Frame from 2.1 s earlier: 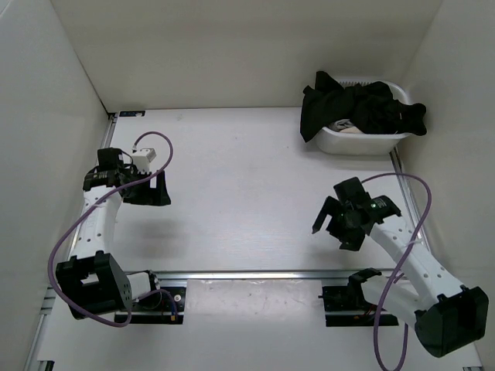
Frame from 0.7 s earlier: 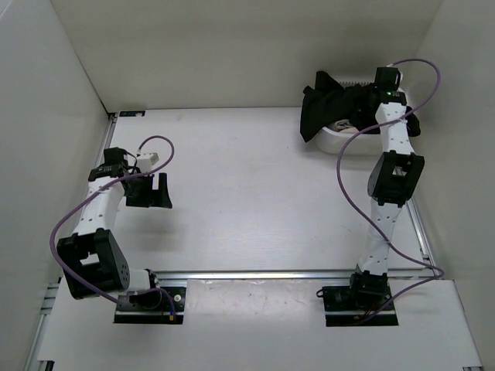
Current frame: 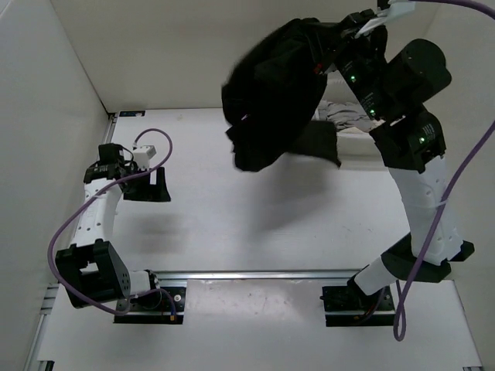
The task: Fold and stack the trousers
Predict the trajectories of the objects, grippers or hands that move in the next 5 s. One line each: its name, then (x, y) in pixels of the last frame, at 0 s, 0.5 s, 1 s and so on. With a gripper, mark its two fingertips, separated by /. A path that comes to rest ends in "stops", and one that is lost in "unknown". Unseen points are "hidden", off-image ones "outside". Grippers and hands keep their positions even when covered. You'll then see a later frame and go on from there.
black trousers: (277, 99) (256, 154) (251, 190) (251, 190) (240, 184) (222, 177) (237, 186) (243, 187) (243, 185) (238, 179) (239, 184)
robot's left gripper: (148, 198)/(169, 199) (142, 186)/(164, 188) (188, 193)/(205, 202) (213, 207)/(227, 214) (213, 210)/(214, 210) (152, 106)/(152, 106) (171, 133)/(190, 143) (189, 195)/(204, 209) (197, 199)/(197, 199) (158, 144)/(158, 144) (161, 130)/(178, 143)
robot's right gripper: (304, 23)/(304, 23) (257, 109)/(282, 111) (272, 185)/(291, 183) (256, 183)/(278, 182) (275, 183)/(275, 183) (308, 172)/(308, 172) (319, 193)/(319, 193) (322, 190)/(322, 190) (325, 191)/(325, 191) (348, 192)/(348, 192) (340, 206)/(340, 206)

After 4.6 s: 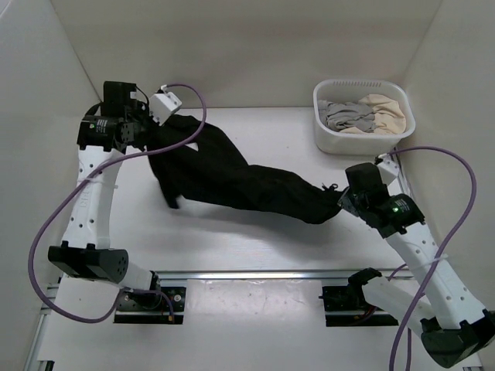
black trousers: (234, 178) (241, 187) (243, 189) (242, 189) (235, 194) (239, 201) (239, 204) (239, 205) (236, 196) (240, 199) (246, 219)
robot's left gripper: (147, 136)/(147, 136) (161, 148)/(178, 160) (113, 196)/(135, 205) (111, 206)/(129, 211) (100, 197)/(100, 197) (96, 180)/(116, 179) (103, 195)/(126, 192) (104, 222)/(128, 218) (121, 213)/(121, 213) (102, 198)/(102, 198) (109, 250)/(109, 250)
robot's right gripper: (346, 199)/(346, 199) (339, 205)/(339, 205) (340, 204)/(340, 204) (342, 208)/(342, 208) (359, 214)/(359, 214) (359, 218)/(359, 218) (355, 220)/(355, 220) (355, 221)/(355, 221) (353, 234)/(353, 234) (376, 171)/(376, 171) (371, 255)/(371, 255)

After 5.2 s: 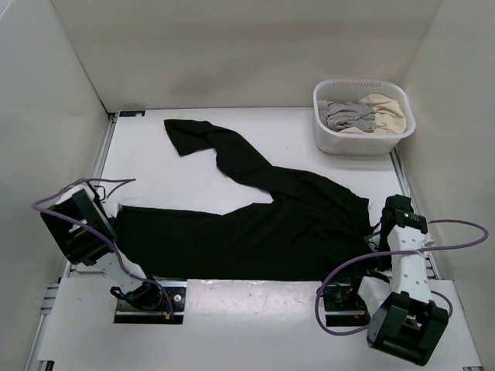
robot's left gripper: (101, 257)/(112, 257) (78, 215)/(94, 215) (98, 213)/(112, 213) (161, 131)/(180, 136) (184, 149)/(187, 150) (156, 176)/(156, 176) (113, 194)/(120, 197) (117, 177)/(117, 177) (112, 174)/(128, 180) (118, 193)/(136, 202) (115, 186)/(135, 191)
robot's right gripper: (371, 252)/(380, 269) (388, 206)/(407, 231) (363, 200)/(383, 218) (361, 177)/(380, 193) (356, 182)/(375, 199) (352, 194)/(361, 201) (366, 193)/(366, 193) (367, 190)/(367, 190) (371, 185)/(371, 185) (367, 190)/(367, 190) (367, 190)/(367, 190)

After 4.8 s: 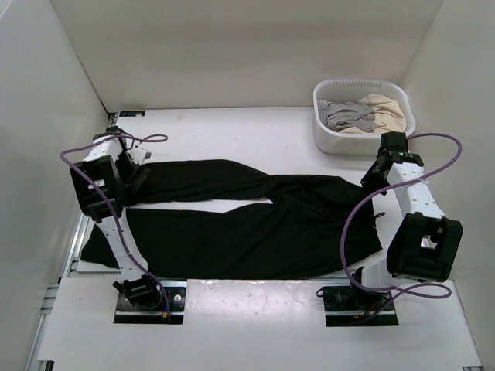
black trousers: (237, 226) (237, 226) (237, 226) (237, 226) (237, 226) (241, 218) (236, 224) (233, 234) (234, 239) (234, 242) (236, 243)
robot's left gripper: (117, 190)/(136, 198) (115, 156)/(136, 160) (125, 175)/(144, 180) (119, 193)/(138, 202) (123, 193)/(139, 200) (116, 145)/(116, 145) (108, 170)/(108, 170) (102, 238)/(102, 238) (92, 247)/(92, 247) (89, 258)/(100, 260) (76, 219)/(89, 222)
robot's right gripper: (367, 190)/(367, 190) (367, 191)/(367, 191) (369, 182)/(369, 182) (368, 182)/(368, 182) (367, 185)/(367, 185) (378, 176)/(378, 176) (386, 184)/(386, 184) (372, 236)/(372, 236) (379, 249)/(379, 249) (371, 242)/(382, 268) (348, 219)/(367, 232)

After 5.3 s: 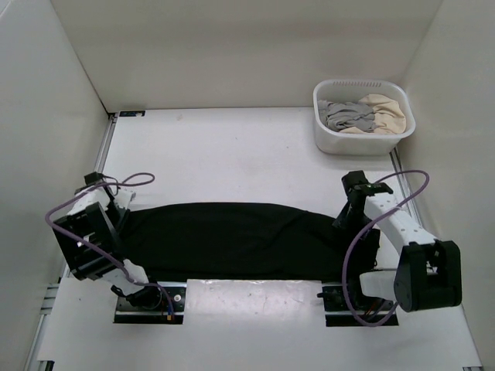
black trousers: (236, 243) (248, 226) (250, 206) (250, 206) (250, 206) (250, 206) (250, 206) (255, 204) (261, 205) (258, 206) (253, 207)
robot's left gripper: (106, 238)/(116, 241) (114, 209)/(123, 211) (111, 191)/(129, 194) (101, 187)/(119, 187) (114, 186)/(114, 186) (108, 177)/(112, 177) (111, 196)/(116, 196) (109, 198)/(115, 198) (127, 195)/(138, 196) (148, 207)/(159, 209) (147, 205)/(159, 207)
robot's right gripper: (339, 235)/(353, 243) (350, 211)/(362, 219) (349, 175)/(370, 187) (359, 197)/(375, 217) (359, 213)/(371, 236) (367, 217)/(382, 241) (352, 220)/(363, 243) (368, 215)/(368, 215) (402, 181)/(402, 181) (291, 191)/(291, 191) (245, 198)/(269, 188)

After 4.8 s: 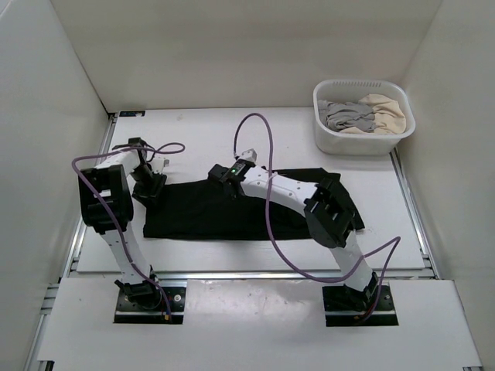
black trousers: (254, 207) (253, 207) (251, 207) (249, 207) (247, 207) (243, 207) stops
robot's left gripper: (148, 205)/(160, 207) (142, 202)/(158, 206) (160, 146)/(176, 153) (226, 180)/(240, 189) (241, 191)/(247, 195) (243, 191)/(244, 192) (238, 190)/(244, 192) (222, 175)/(234, 178) (168, 176)/(185, 175) (155, 206)/(174, 207) (155, 204)/(173, 205)
robot's right gripper: (262, 197)/(276, 193) (256, 187)/(280, 181) (288, 217)/(307, 213) (304, 217)/(304, 216) (287, 193)/(287, 193) (256, 190)/(256, 190) (246, 205)/(262, 202) (243, 206)/(264, 195) (256, 205)/(263, 201) (265, 200)/(266, 199) (249, 223)/(263, 209)

